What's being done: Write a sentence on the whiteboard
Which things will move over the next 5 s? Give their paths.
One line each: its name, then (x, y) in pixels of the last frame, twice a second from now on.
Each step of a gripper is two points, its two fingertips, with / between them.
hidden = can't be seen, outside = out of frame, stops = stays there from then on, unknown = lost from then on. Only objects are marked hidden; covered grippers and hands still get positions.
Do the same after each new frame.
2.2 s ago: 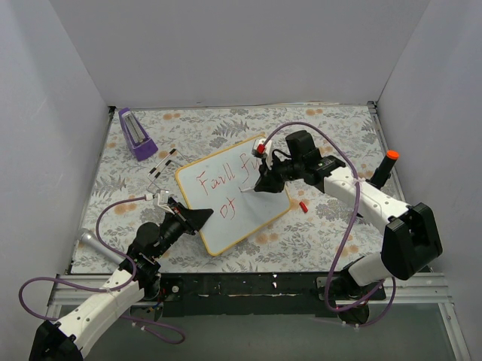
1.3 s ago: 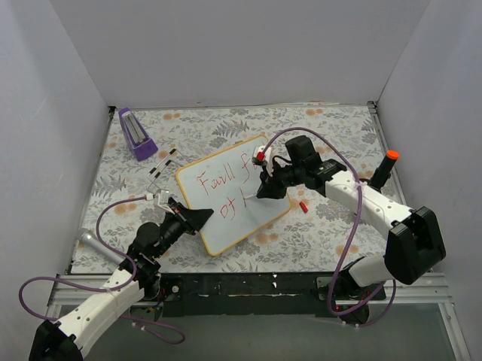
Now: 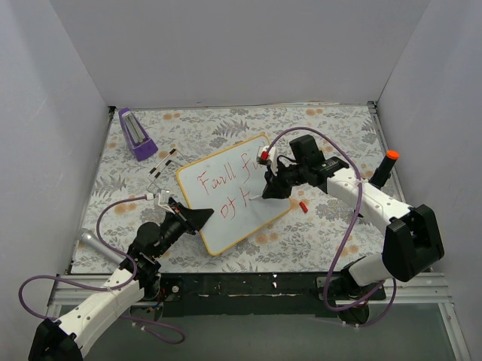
white marker with red ink: (268, 195) (269, 191) (270, 187) (273, 185) (270, 191) (271, 184) (276, 178) (279, 187) (280, 191) (278, 181) (281, 179)
robot's right gripper: (262, 195)/(263, 193) (264, 194)/(265, 192) (264, 187)/(265, 185) (268, 185)/(268, 184) (263, 193)/(264, 191) (265, 185)/(266, 183) (271, 179)/(272, 177) (273, 188)/(274, 186) (274, 193)/(275, 191) (272, 183)/(272, 181) (276, 179)/(277, 177)

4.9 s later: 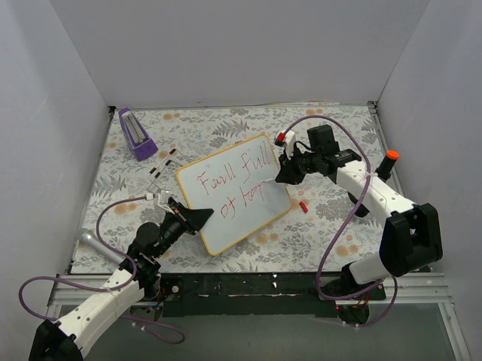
white marker with red ink: (281, 178) (282, 184) (279, 186) (286, 179) (290, 177) (291, 176) (289, 178) (288, 176) (288, 173) (285, 174) (285, 180)
robot's right gripper: (275, 179)/(276, 177) (276, 185)/(277, 183) (272, 186)/(273, 185) (281, 176)/(282, 174) (285, 176)/(286, 174) (287, 174)/(288, 173) (284, 179)/(285, 178) (282, 181)/(283, 180) (284, 174)/(285, 173) (279, 174)/(280, 173) (280, 180)/(280, 179)

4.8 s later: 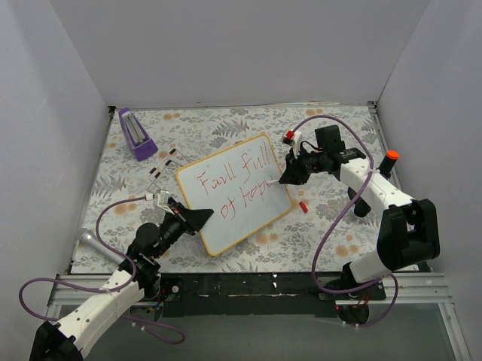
yellow-framed whiteboard: (234, 194) (233, 193) (232, 192) (233, 192) (234, 194) (234, 194) (234, 193) (233, 193) (232, 192) (232, 176) (216, 147)
white marker with red ink: (285, 179) (285, 180) (289, 186) (291, 178) (286, 175) (285, 173) (285, 172) (285, 171) (307, 165) (325, 168) (325, 175)
robot's left gripper: (211, 209)/(212, 209) (211, 208)/(212, 208) (211, 208)/(212, 208) (211, 208)/(211, 208) (211, 208)/(212, 208) (212, 208)/(213, 208) (211, 208)/(213, 208) (211, 209)/(212, 209) (210, 209)/(211, 209) (210, 194)/(211, 194) (205, 159)/(206, 159)
robot's right gripper: (279, 180)/(280, 179) (280, 181)/(281, 180) (282, 188)/(283, 187) (287, 177)/(288, 176) (281, 175)/(282, 174) (278, 176)/(278, 175) (278, 174)/(279, 173) (281, 172)/(282, 171) (299, 155)/(300, 154) (321, 171)/(322, 170) (321, 174)/(322, 173)

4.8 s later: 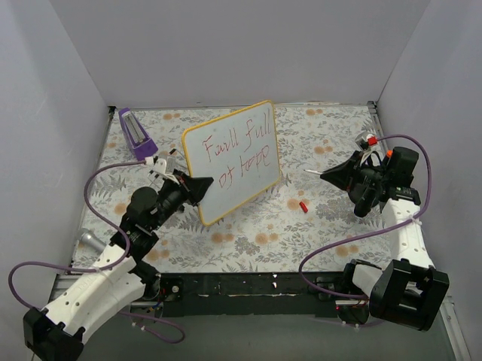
yellow-framed whiteboard: (233, 161) (193, 127) (178, 125) (176, 143) (171, 141) (167, 143) (168, 147) (164, 148) (160, 149) (157, 152) (156, 154)
robot's left gripper: (210, 176)/(212, 177) (178, 141)/(180, 141) (159, 140)/(162, 140) (160, 158)/(162, 158) (156, 155)/(158, 156) (153, 160)/(155, 160) (154, 166)/(156, 166) (152, 168)/(154, 168) (152, 170)/(154, 170) (149, 172)/(151, 172) (148, 176)/(153, 175)

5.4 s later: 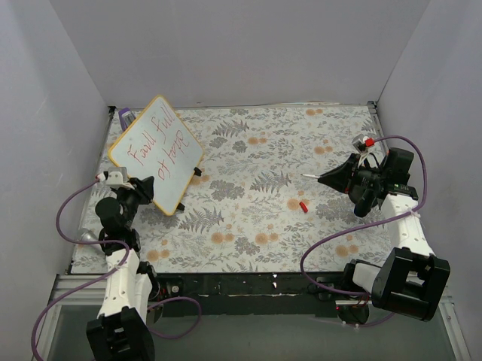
yellow-framed whiteboard: (156, 154) (157, 153) (156, 153) (156, 153) (161, 150) (164, 148) (164, 148) (161, 149) (159, 150) stops
robot's left gripper: (145, 176)/(152, 176) (141, 177)/(151, 177) (138, 177)/(150, 177) (134, 177)/(149, 176) (136, 171)/(151, 173) (138, 171)/(154, 176) (139, 175)/(157, 181) (136, 179)/(158, 187) (132, 181)/(155, 187) (129, 181)/(154, 187) (131, 182)/(150, 186)

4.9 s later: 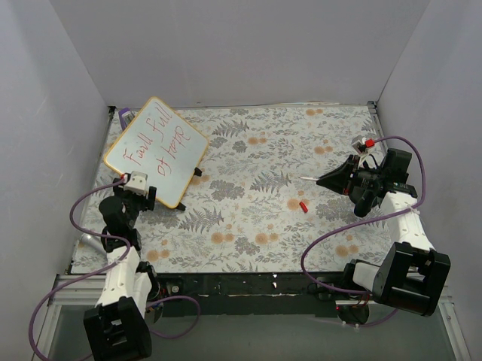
yellow-framed whiteboard: (156, 153) (159, 150) (160, 149) (160, 149) (160, 149) (160, 149) (160, 148) (160, 144) (156, 134) (163, 117) (173, 126)
robot's left gripper: (130, 182)/(151, 187) (140, 181)/(143, 182) (140, 174)/(147, 176) (109, 149)/(139, 145) (101, 164)/(120, 145) (111, 167)/(126, 152) (117, 154)/(121, 150) (125, 149)/(126, 149) (117, 131)/(118, 131) (123, 123)/(124, 123) (142, 137)/(144, 137)

